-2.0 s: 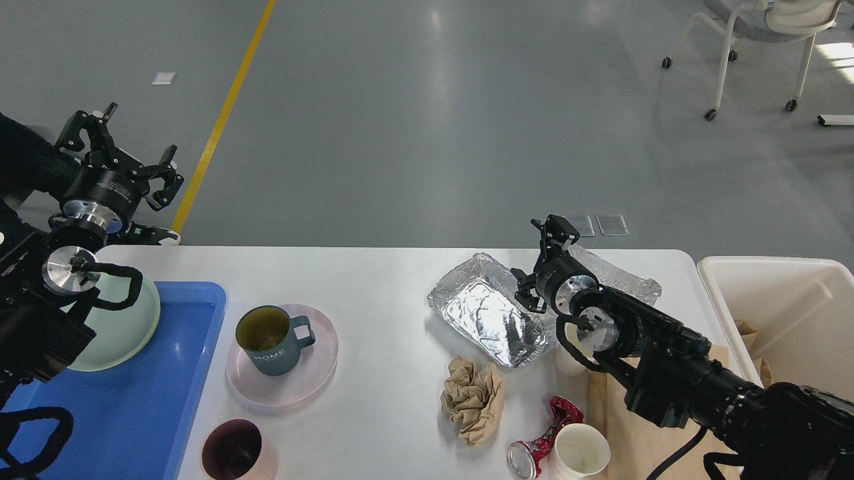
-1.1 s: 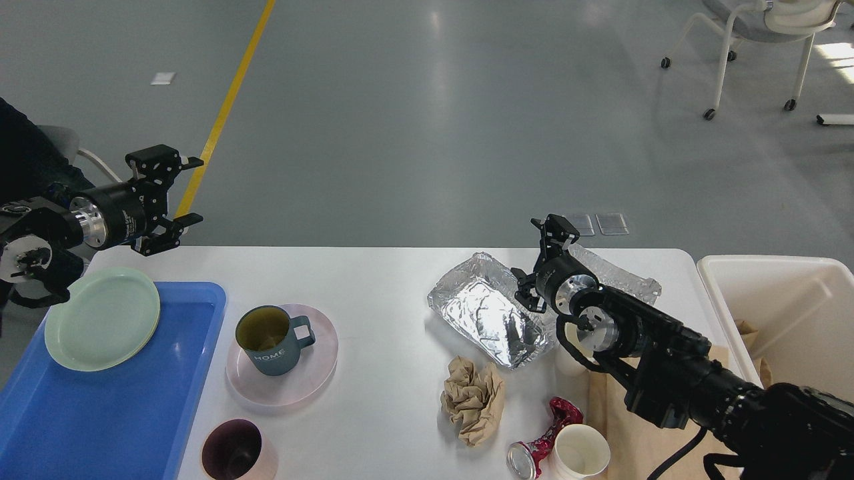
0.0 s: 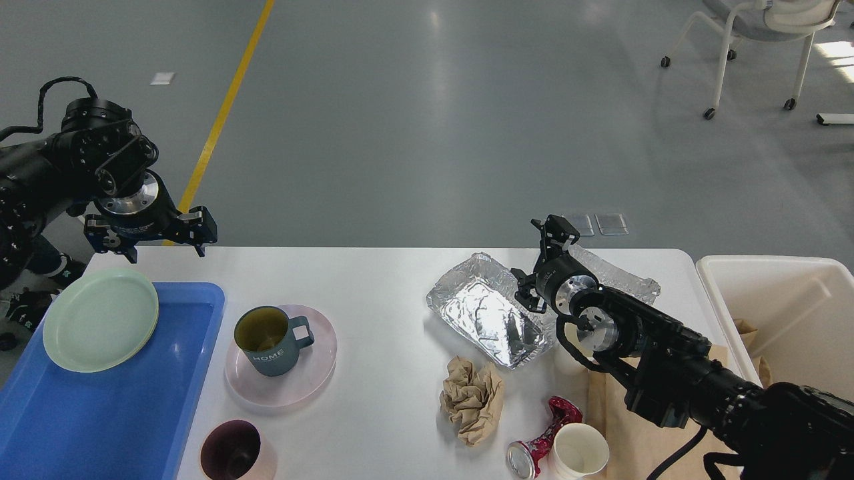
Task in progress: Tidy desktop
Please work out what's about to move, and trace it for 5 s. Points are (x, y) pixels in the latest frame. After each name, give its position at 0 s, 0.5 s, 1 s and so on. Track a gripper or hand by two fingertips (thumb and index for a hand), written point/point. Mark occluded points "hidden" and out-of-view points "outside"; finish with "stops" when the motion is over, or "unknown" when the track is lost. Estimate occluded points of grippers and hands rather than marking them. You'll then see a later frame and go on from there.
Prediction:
teal mug: (272, 340) (272, 340) (272, 340) (272, 343) (272, 352) (268, 349) (258, 322) (162, 281) (94, 316) (81, 373) (51, 427)
robot's left gripper: (197, 248)/(135, 253) (237, 307)/(178, 311) (243, 327)/(185, 332) (239, 349)/(197, 352) (236, 355)/(209, 357) (232, 359)/(232, 359) (228, 321)/(228, 321) (105, 288)/(105, 288) (54, 331)/(54, 331) (39, 395)/(39, 395) (3, 445)/(3, 445)

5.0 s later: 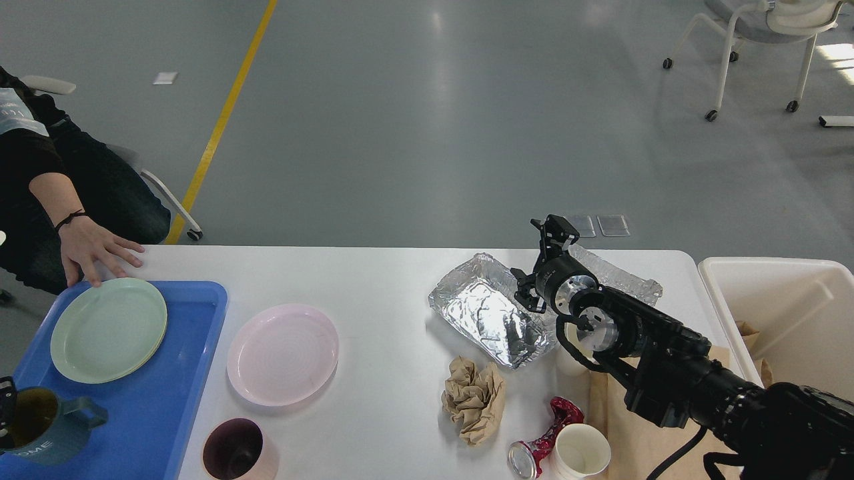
teal mug: (51, 427) (38, 436) (32, 440) (32, 443) stops
human hand: (143, 248)/(140, 265) (117, 238)/(114, 254) (82, 220)/(78, 236) (63, 213)/(58, 228) (43, 209)/(37, 223) (23, 205)/(16, 217) outside outside outside outside outside
robot's left gripper: (3, 445)/(3, 445) outside outside (0, 456)/outside (10, 425)/outside (43, 317)/outside (186, 346)/(117, 359) (219, 401)/(153, 412) (230, 426)/(166, 435) (244, 439)/(183, 445) (223, 455)/(190, 458)

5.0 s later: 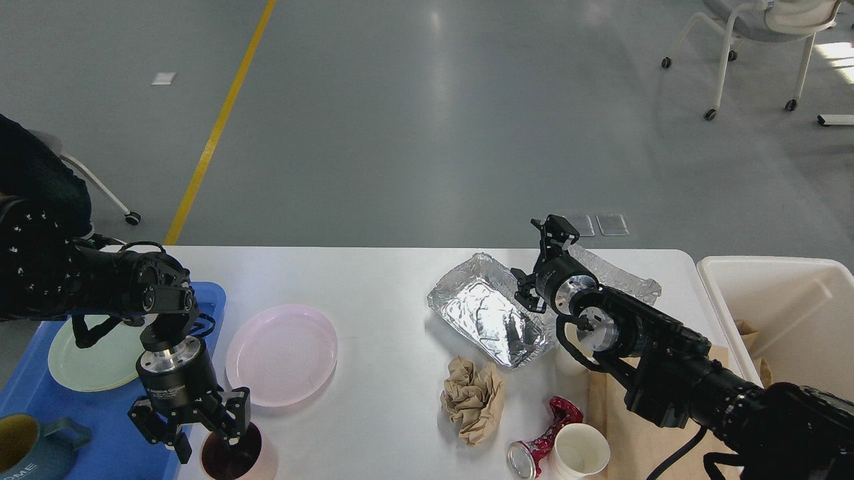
pink mug: (239, 453) (247, 445) (258, 434) (271, 424) (304, 389) (242, 383) (161, 393) (106, 414) (106, 436) (114, 447) (106, 452)
robot's left gripper: (223, 455)/(190, 458) (207, 457)/(193, 457) (208, 437)/(208, 437) (238, 423)/(238, 423) (269, 390)/(269, 390) (210, 364)/(210, 364) (106, 393)/(106, 393) (59, 430)/(59, 430) (60, 453)/(60, 453) (78, 462)/(67, 466) (97, 453)/(45, 473)

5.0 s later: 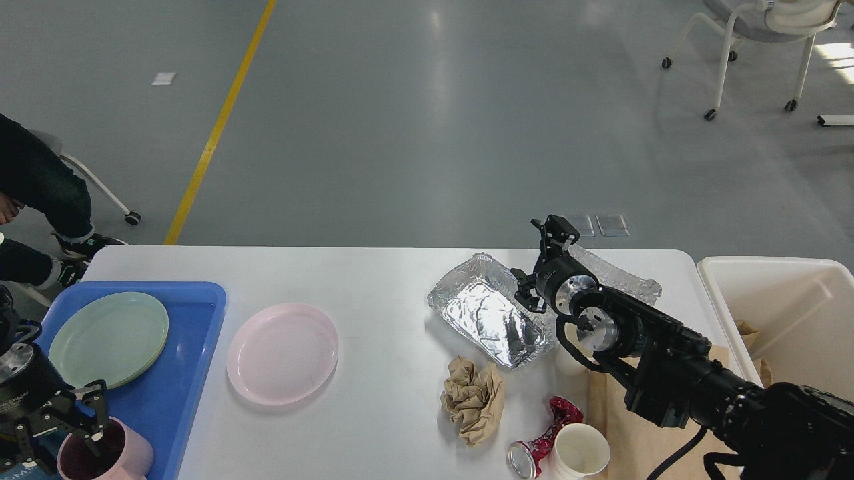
pink plate: (282, 355) (282, 355) (282, 355) (282, 355) (282, 355) (282, 355) (282, 355) (282, 355) (282, 355) (285, 367) (290, 389)
robot's left gripper: (98, 452)/(44, 473) (101, 386)/(36, 406) (186, 332)/(129, 339) (257, 345)/(209, 356) (241, 356)/(193, 367) (258, 362)/(213, 375) (257, 369)/(212, 383) (258, 373)/(220, 385) (251, 385)/(231, 391) (243, 392)/(236, 395) (230, 406)/(230, 406)

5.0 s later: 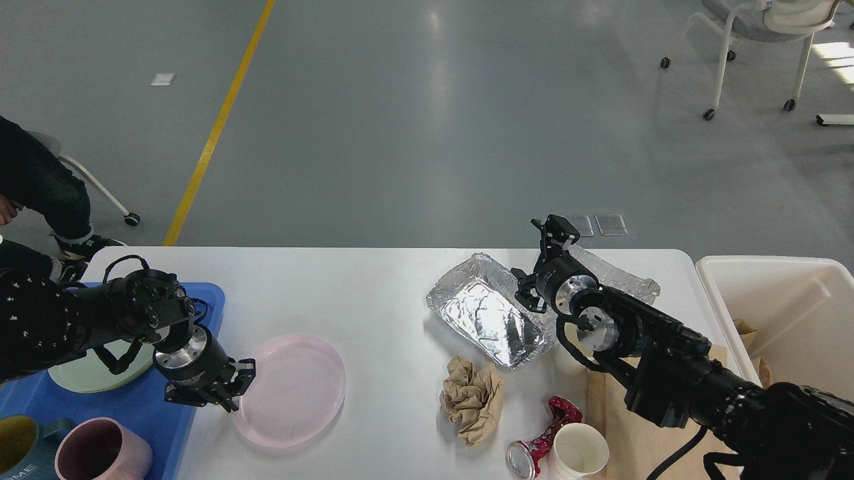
pink plate: (290, 389) (281, 354) (241, 290) (175, 306) (109, 322) (84, 329) (97, 326) (105, 330) (108, 339) stops
robot's left gripper: (230, 406)/(230, 406) (220, 365)/(220, 365) (162, 299)/(162, 299) (52, 335)/(52, 335) (26, 369)/(26, 369) (5, 360)/(5, 360) (29, 359)/(29, 359) (46, 350)/(27, 363) (30, 299)/outside outside outside

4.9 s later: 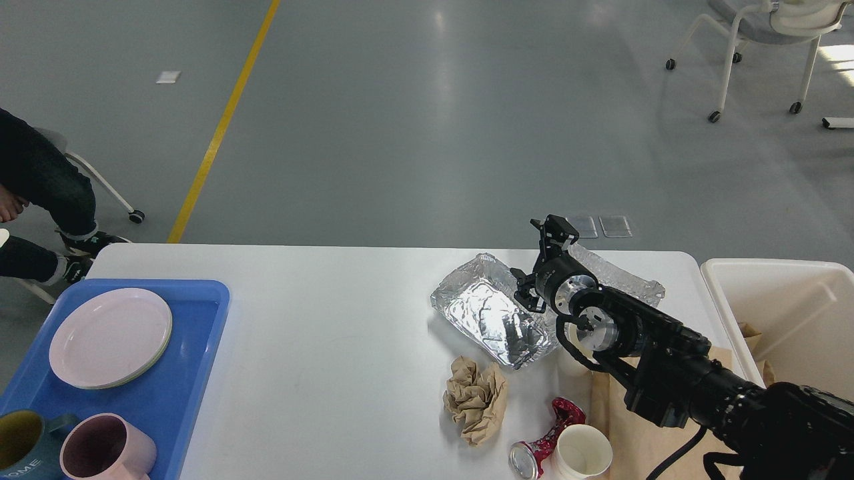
robot's left gripper: outside outside (19, 151)/(62, 198) (21, 135)/(69, 180) (63, 149)/(107, 191) (100, 138)/(143, 177) (99, 162)/(147, 195) stops
robot's right gripper: (536, 222)/(518, 266) (536, 222)/(518, 266) (536, 222)/(518, 266) (536, 222)/(518, 266) (536, 222)/(518, 266) (536, 222)/(518, 266) (536, 222)/(518, 266) (536, 222)/(518, 266) (536, 222)/(518, 266) (536, 222)/(518, 266) (588, 172)/(560, 215)

